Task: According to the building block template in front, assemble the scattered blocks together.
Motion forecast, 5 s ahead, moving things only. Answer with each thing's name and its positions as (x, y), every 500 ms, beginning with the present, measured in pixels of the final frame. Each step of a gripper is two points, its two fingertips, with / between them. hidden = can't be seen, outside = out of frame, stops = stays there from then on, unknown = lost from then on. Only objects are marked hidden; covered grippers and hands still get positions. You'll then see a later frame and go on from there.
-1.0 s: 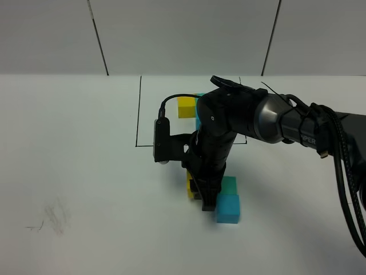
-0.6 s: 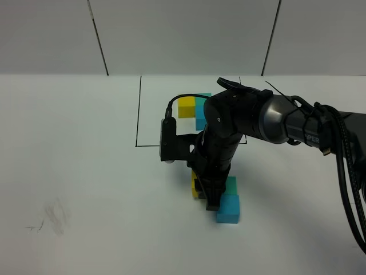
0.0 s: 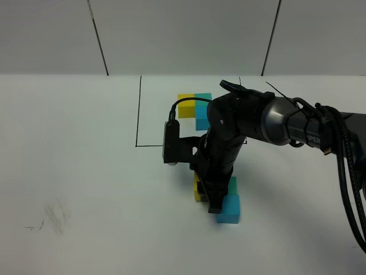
black robot gripper: (204, 199)/(205, 182) (205, 199)/(205, 182) (206, 200)/(207, 182) (208, 200)/(208, 182) (209, 201)/(210, 183) (209, 205)/(210, 180) (210, 203)/(211, 177) (229, 156)/(225, 136) outside outside outside

